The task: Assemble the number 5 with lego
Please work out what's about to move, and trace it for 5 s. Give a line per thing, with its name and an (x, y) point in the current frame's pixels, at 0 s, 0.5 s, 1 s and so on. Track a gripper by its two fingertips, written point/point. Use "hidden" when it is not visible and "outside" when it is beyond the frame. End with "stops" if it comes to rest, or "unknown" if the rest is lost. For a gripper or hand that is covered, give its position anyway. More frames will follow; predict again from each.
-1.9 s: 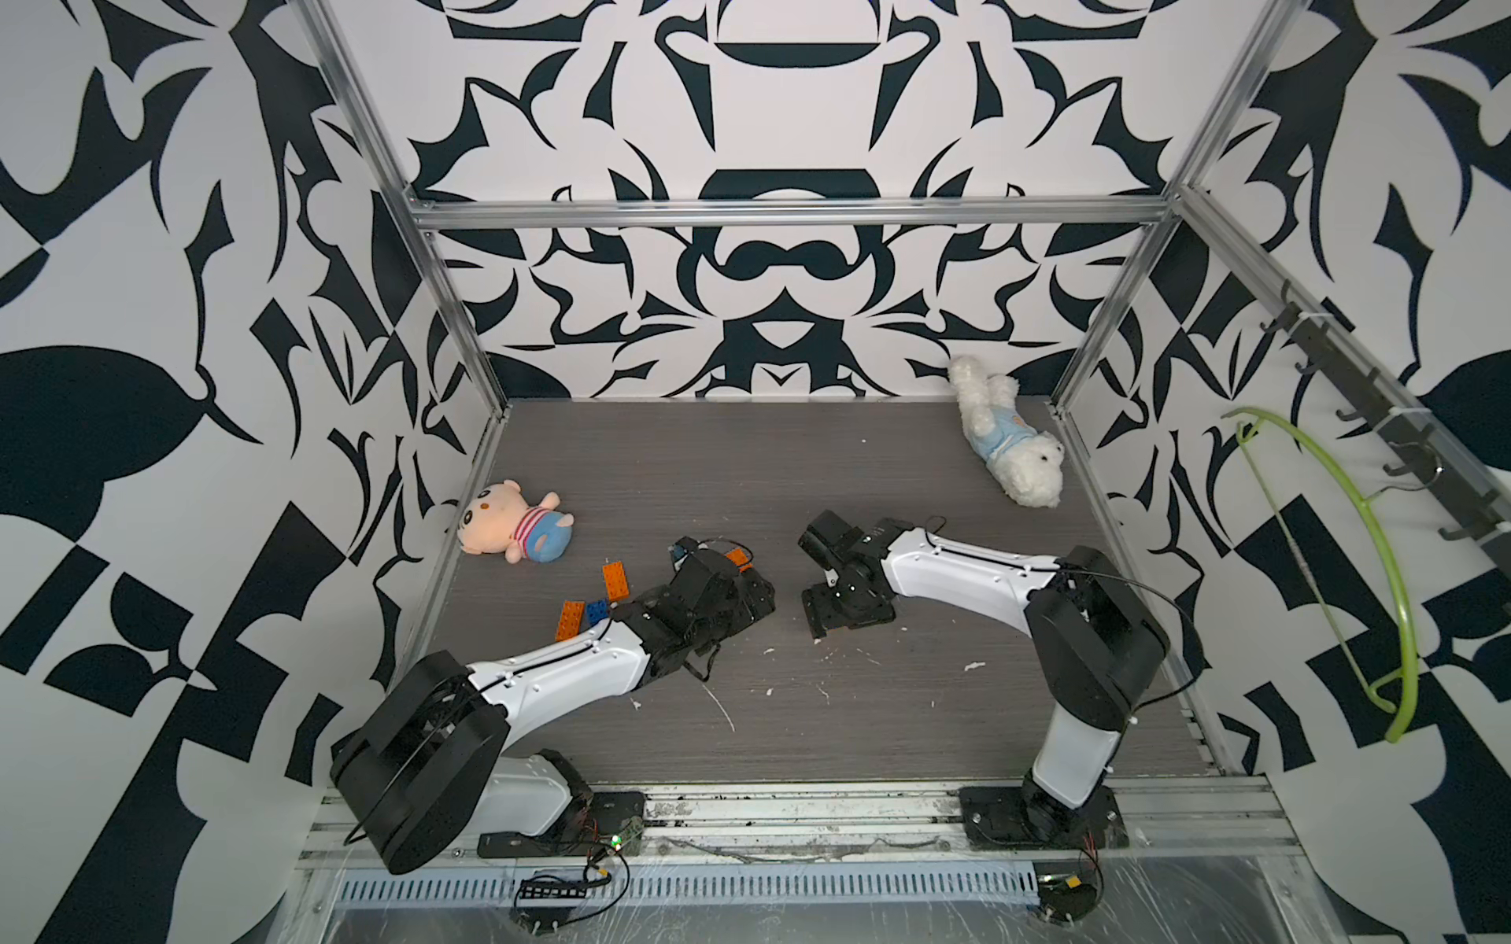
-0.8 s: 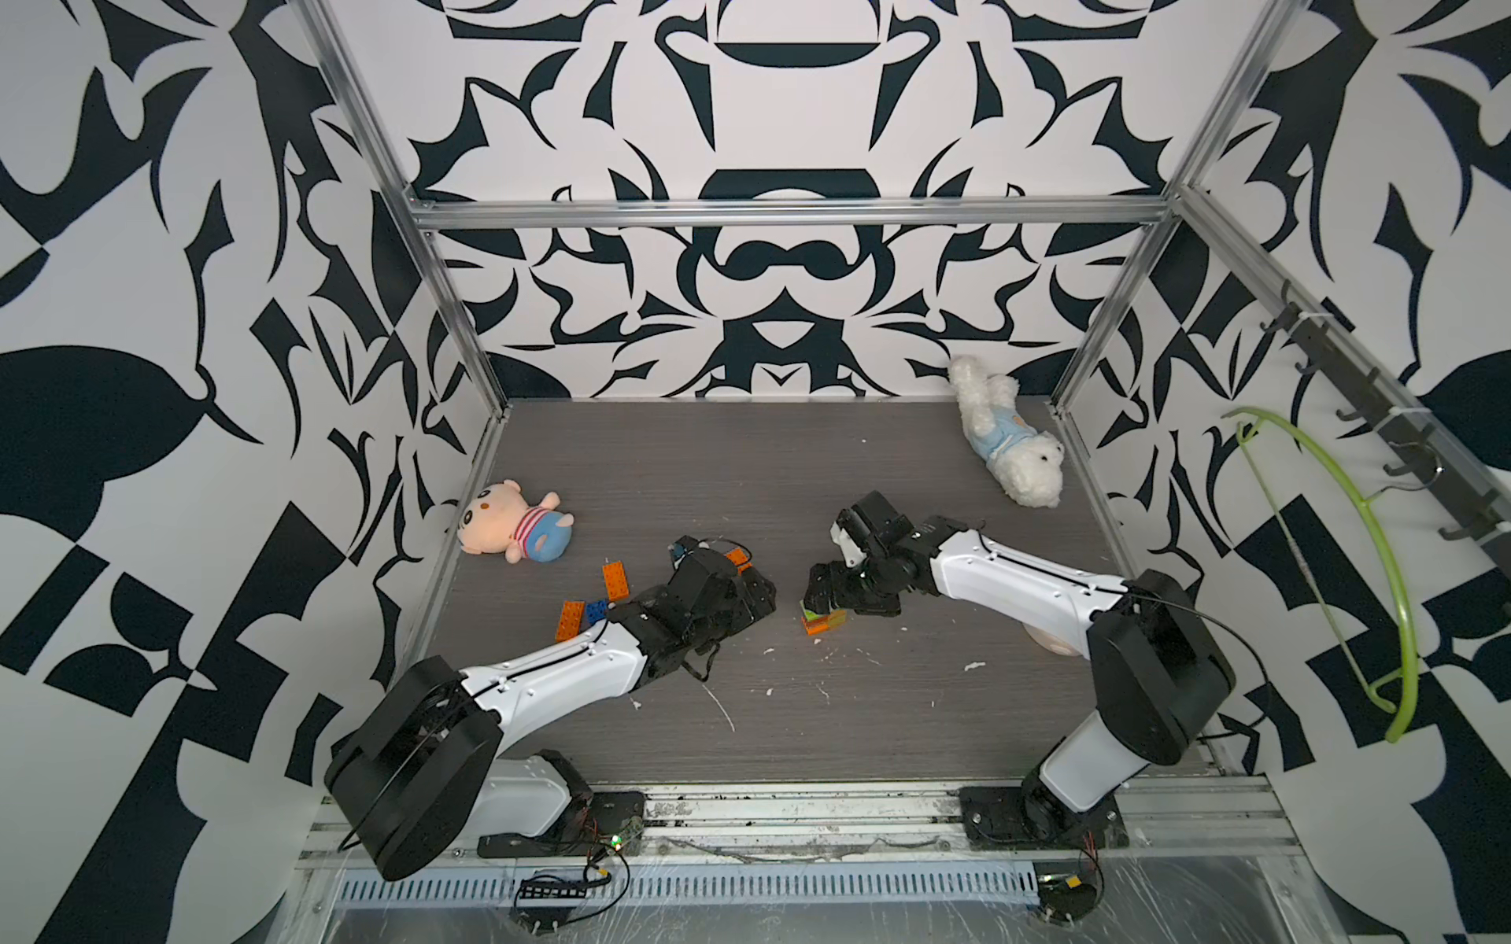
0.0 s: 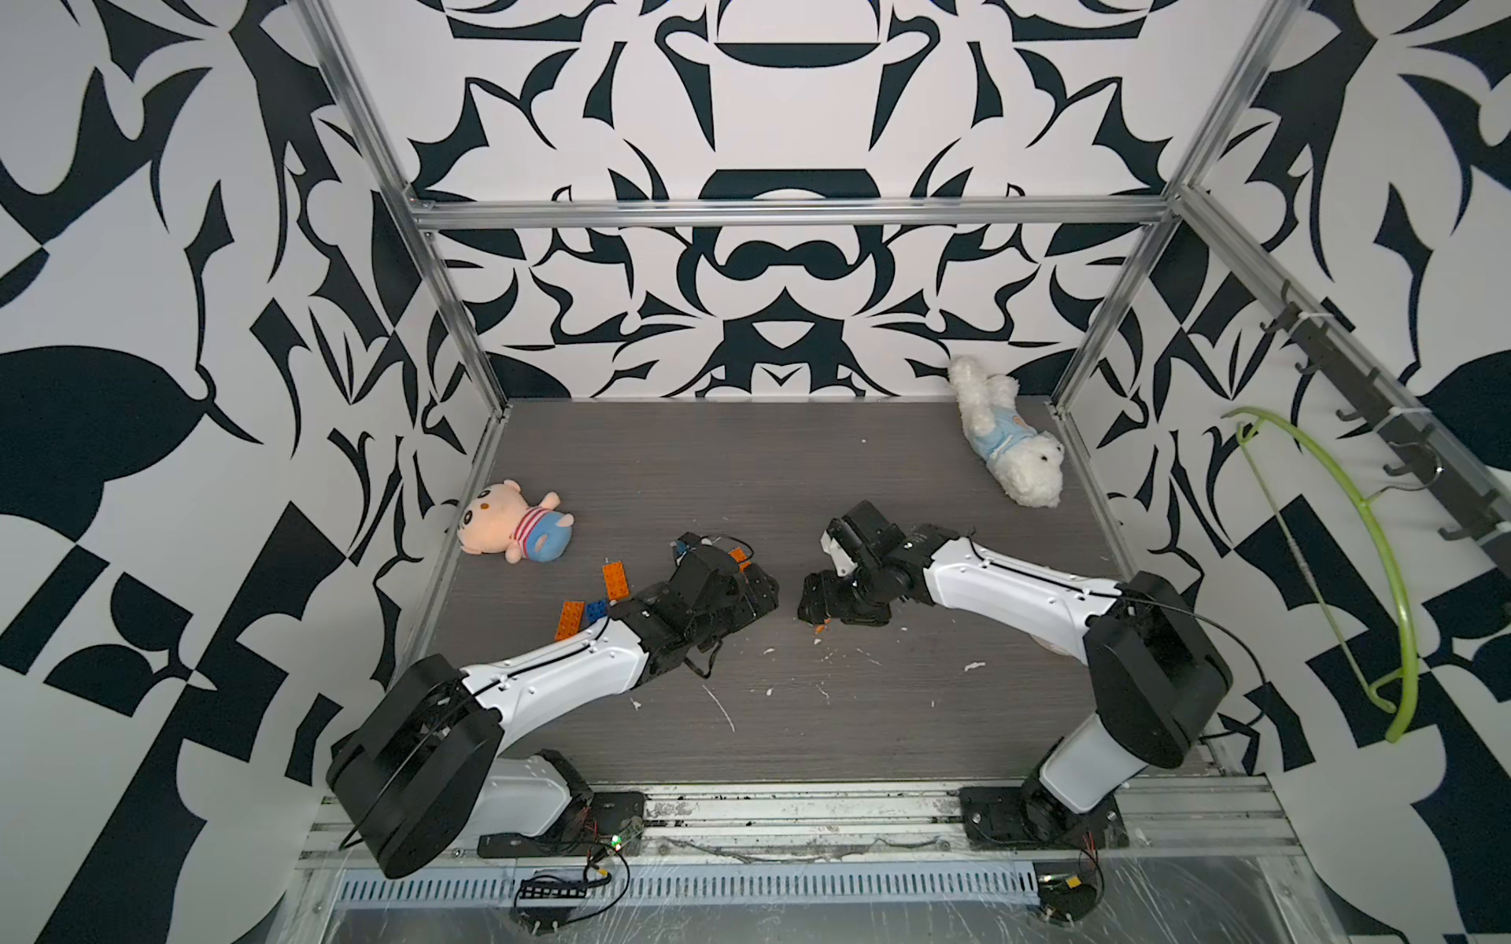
green, red and orange lego assembly: (819, 609) (819, 609) hidden hidden (810, 588) (810, 588) (806, 582) (807, 572) (810, 562) stops
right gripper: (803, 618)/(824, 611) (805, 602)/(826, 599) (792, 606)/(813, 603) (779, 610)/(801, 606) (794, 587)/(813, 607) (807, 584)/(826, 612) (806, 576)/(827, 600) (807, 559)/(828, 580) (810, 540)/(831, 559) (804, 535)/(825, 548) (797, 537)/(818, 553)

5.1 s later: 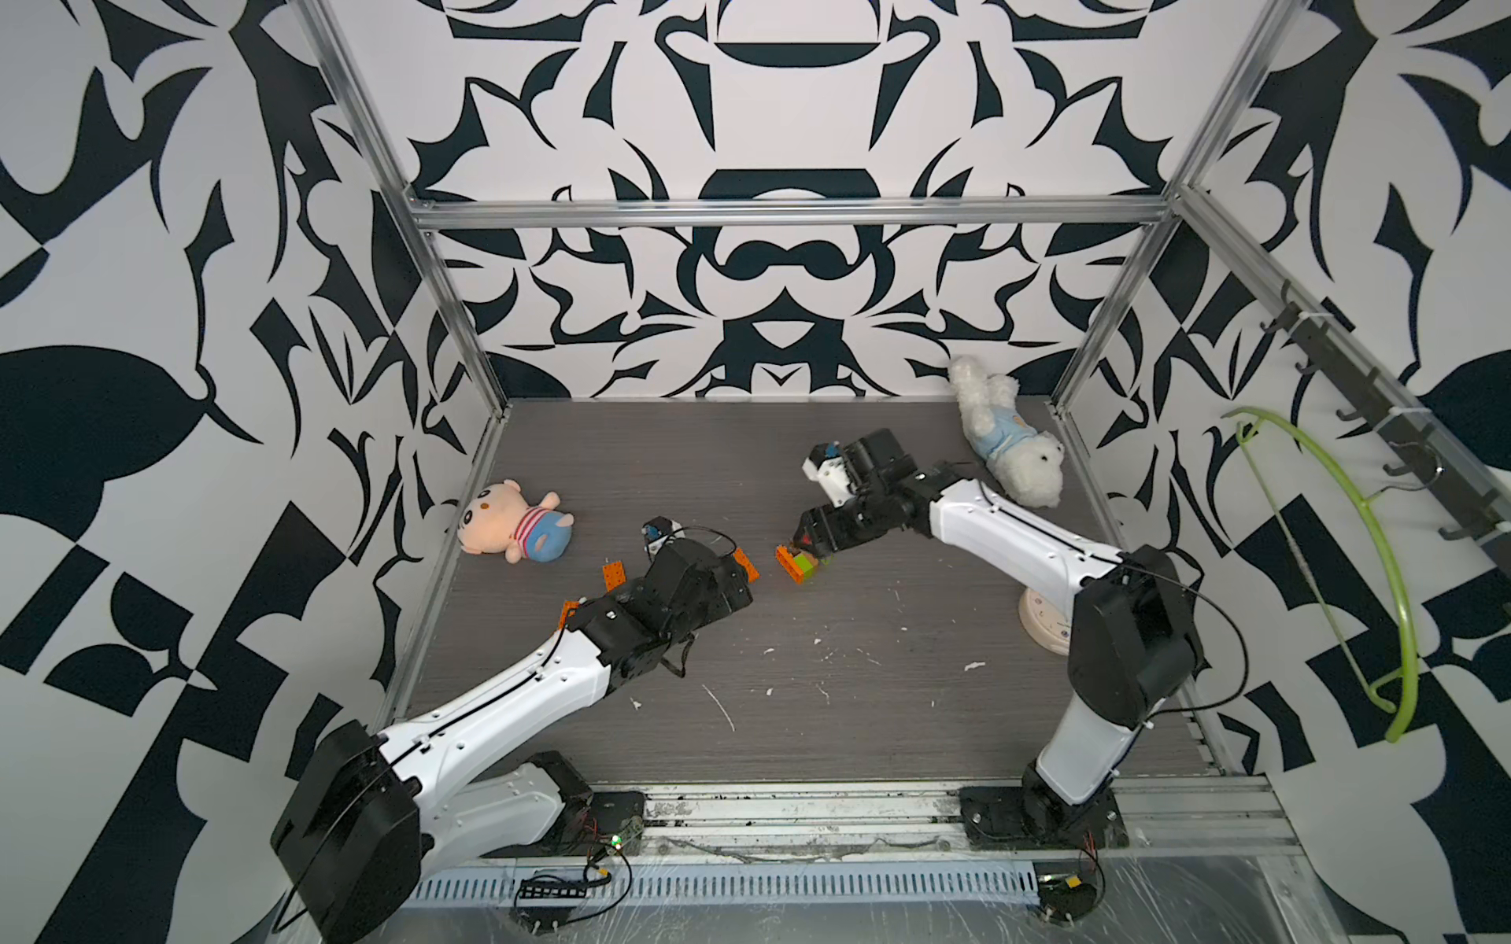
orange lego brick: (741, 566) (741, 566) (741, 566) (744, 566) hidden hidden (812, 614) stops
left gripper: (748, 602)/(741, 578) (721, 602)/(712, 580) (696, 600)/(685, 581) (678, 599)/(666, 581) (670, 607)/(659, 585) (685, 609)/(675, 585) (748, 614)/(739, 584) (754, 613)/(744, 582) (742, 607)/(733, 577) (716, 586)/(715, 560) (673, 561)/(704, 555)
right gripper: (796, 538)/(817, 555) (768, 570)/(785, 594) (745, 562)/(762, 592) (720, 555)/(737, 581) (720, 559)/(734, 585) (755, 578)/(774, 602) (817, 606)/(829, 631) (822, 615)/(825, 641) (817, 608)/(816, 633) (820, 581)/(820, 605) (831, 554)/(849, 591)

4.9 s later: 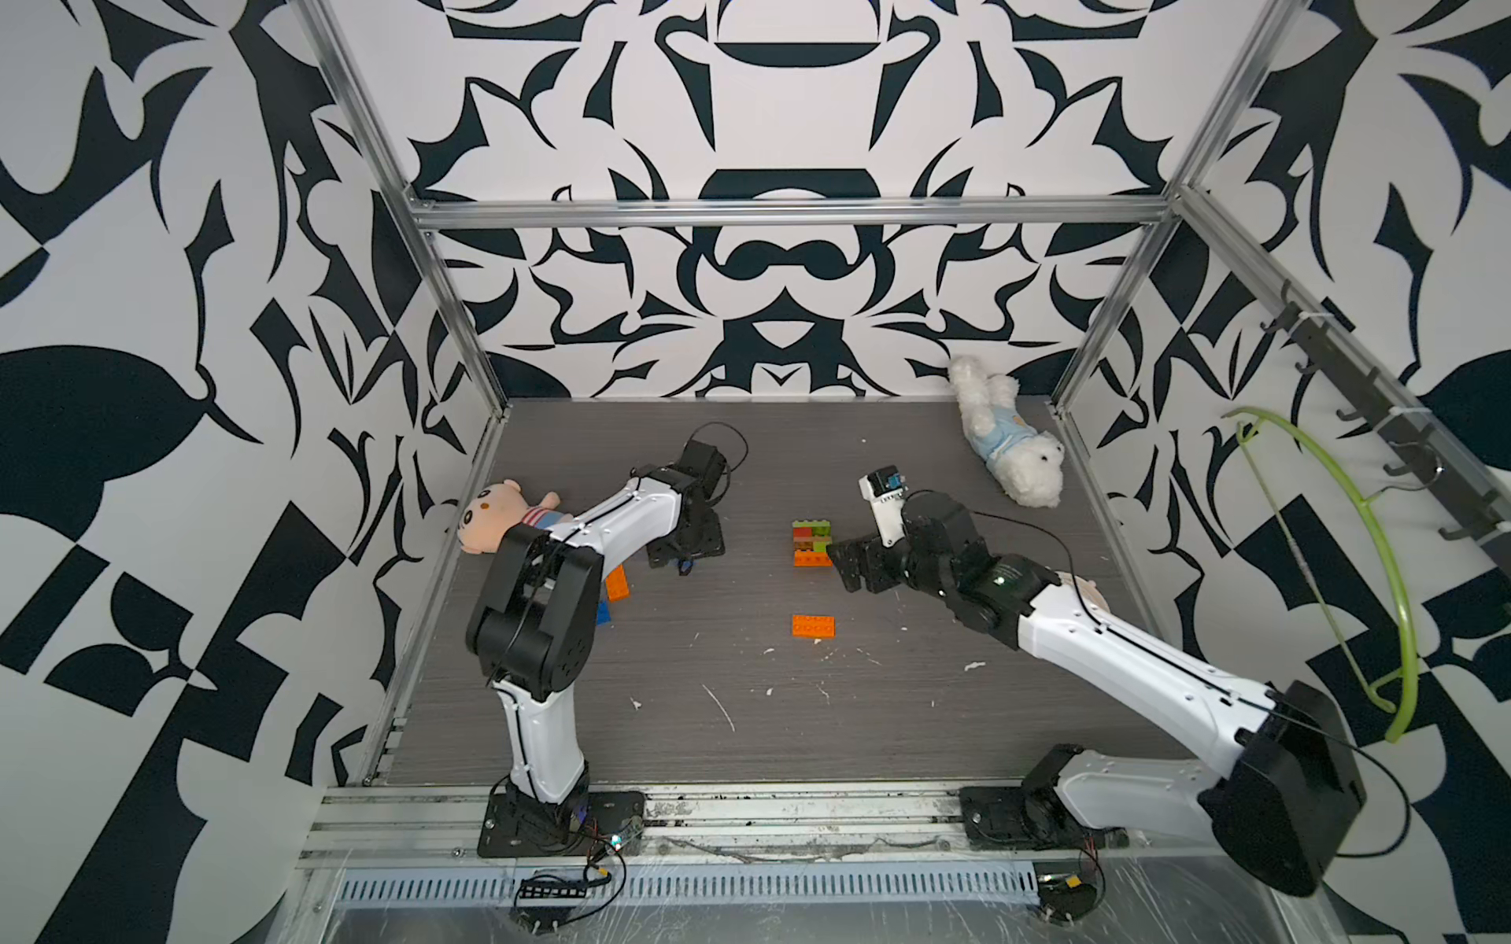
small blue lego brick: (685, 557) (685, 557) (685, 557) (685, 557) hidden hidden hidden hidden (824, 625) stops
left gripper: (673, 562)/(704, 555) (673, 559)/(702, 555) (675, 559)/(699, 556) (686, 563)/(707, 561) (761, 590)/(782, 590) (812, 624)/(834, 623) stops
right gripper: (833, 552)/(850, 588) (824, 559)/(845, 596) (815, 564)/(839, 598) (818, 564)/(840, 598) (880, 548)/(877, 588) (919, 554)/(910, 594) (905, 564)/(897, 602) (902, 572)/(895, 610) (903, 573)/(896, 613) (909, 572)/(902, 611) (920, 570)/(911, 607)

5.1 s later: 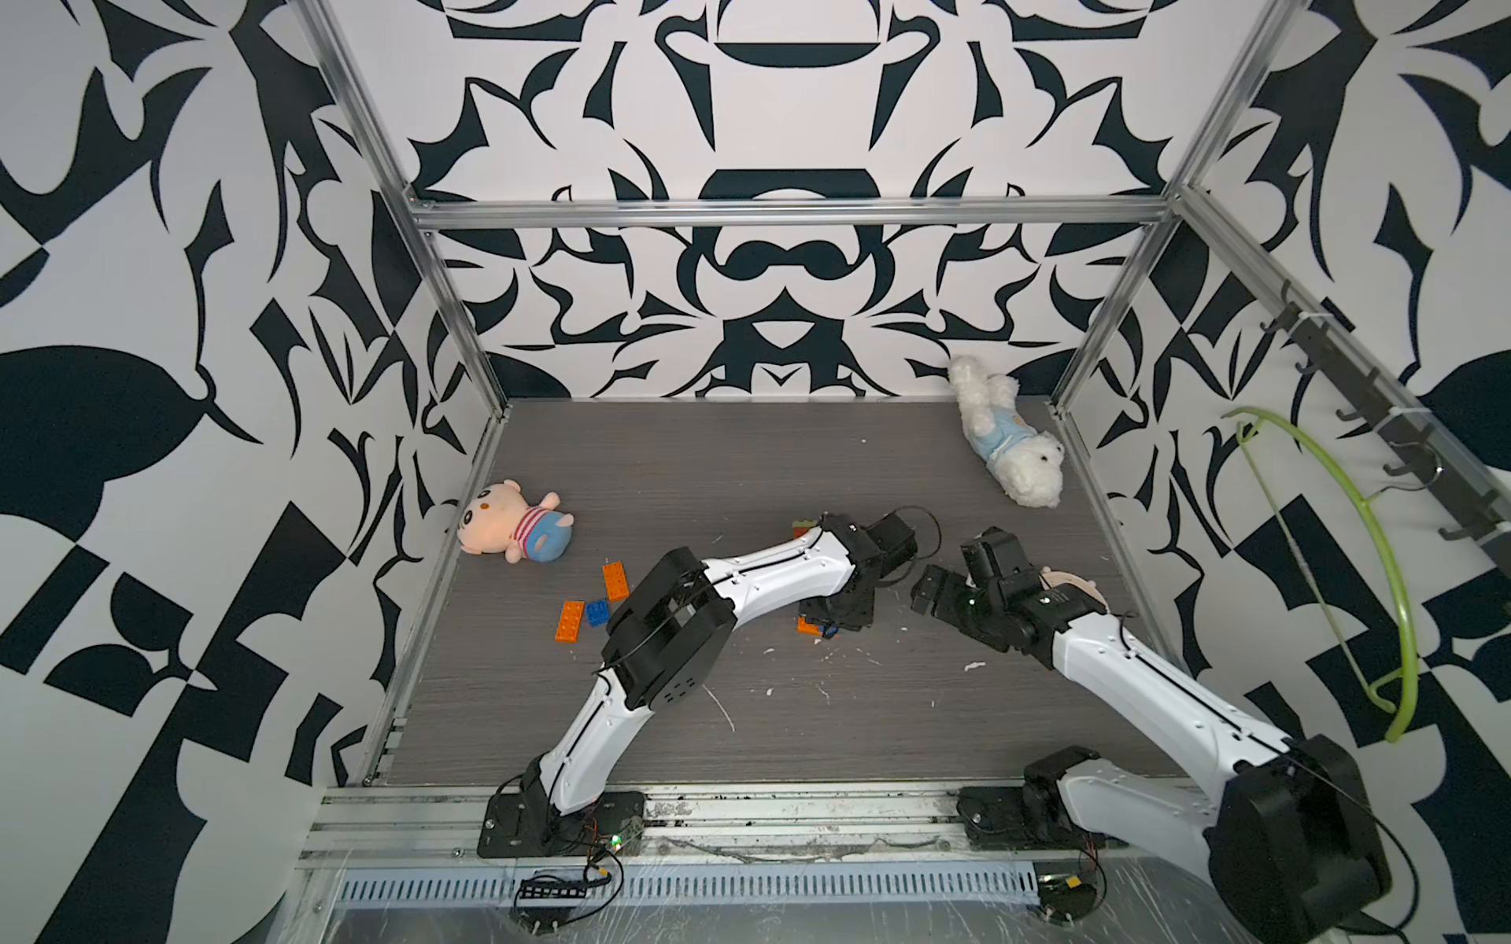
left gripper: (817, 630)/(836, 623) (817, 630)/(836, 623) (817, 630)/(836, 625) (817, 630)/(836, 628) (797, 619)/(818, 617) (796, 618)/(817, 616) (795, 618)/(818, 616) (785, 617)/(818, 612) (701, 604)/(734, 595) (654, 591)/(687, 580) (613, 578)/(646, 566)
right gripper: (923, 569)/(914, 607) (936, 571)/(924, 609) (938, 571)/(925, 609) (940, 571)/(925, 609) (931, 571)/(919, 609) (928, 569)/(916, 607) (925, 568)/(913, 606) (916, 564)/(905, 602) (850, 564)/(846, 604) (798, 583)/(804, 621) (748, 604)/(764, 640)

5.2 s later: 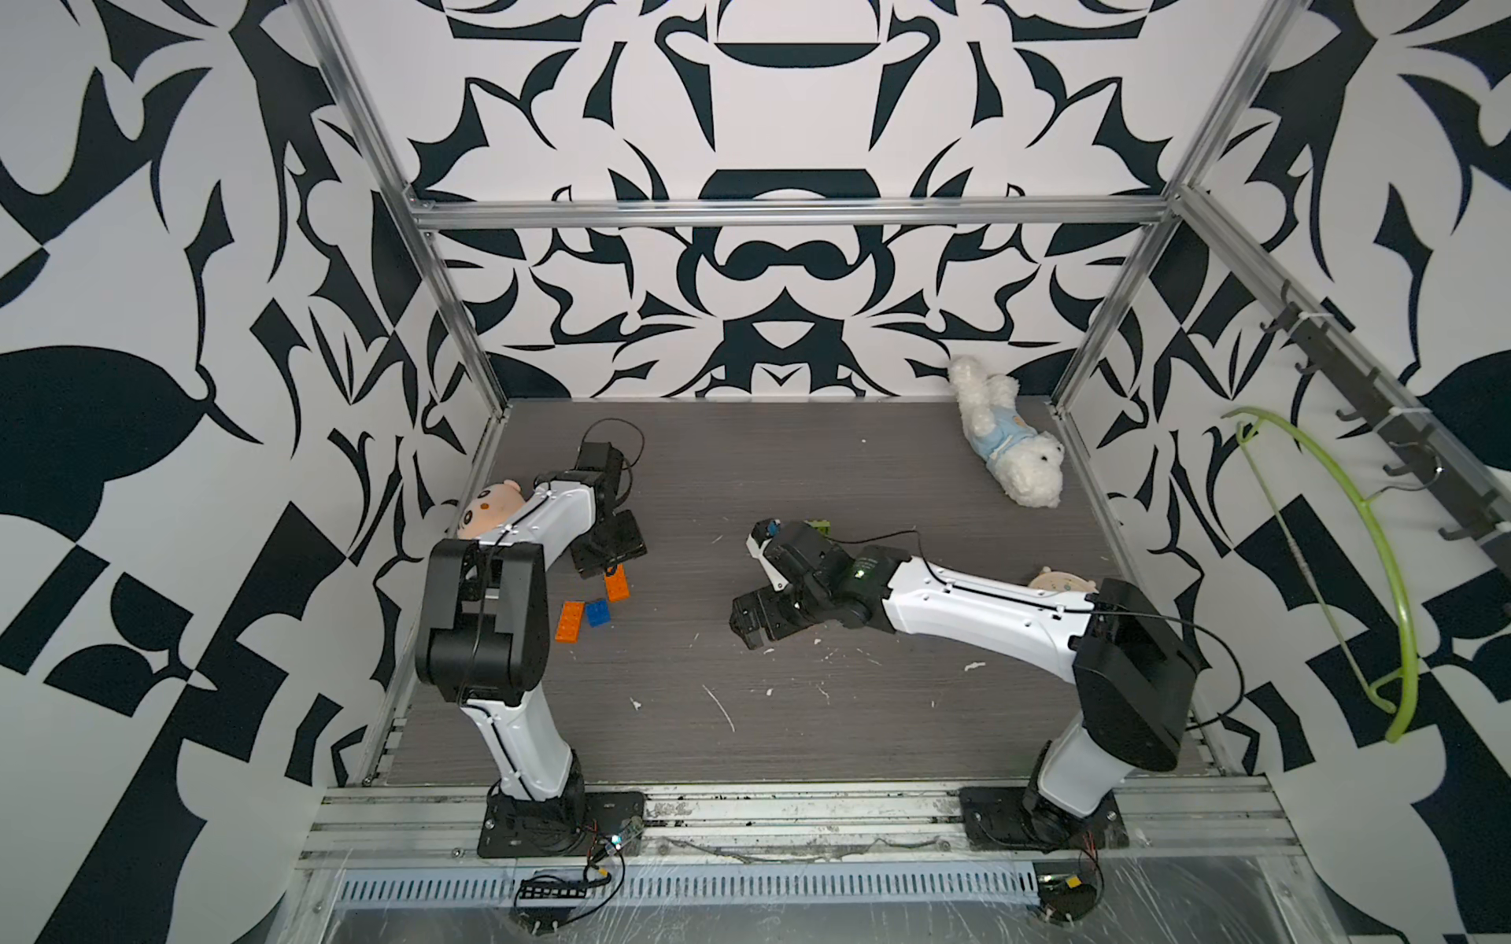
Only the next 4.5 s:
orange lego brick: (616, 581) (616, 581) (624, 579) (682, 573) hidden hidden hidden hidden (807, 684) (807, 684)
left gripper: (600, 573)/(633, 562) (602, 581)/(629, 572) (614, 580)/(632, 571) (680, 578)/(685, 562) (771, 673)/(779, 654) (804, 693)/(806, 673) (807, 698)/(807, 671) (767, 656)/(771, 623) (660, 605)/(679, 571) (585, 628)/(616, 601)
right gripper: (732, 611)/(751, 647) (728, 609)/(747, 644) (744, 602)/(760, 637) (834, 548)/(834, 590) (912, 538)/(900, 574) (932, 540)/(917, 577) (930, 543)/(918, 582) (916, 545)/(906, 585) (851, 559)/(851, 599) (764, 591)/(780, 627)

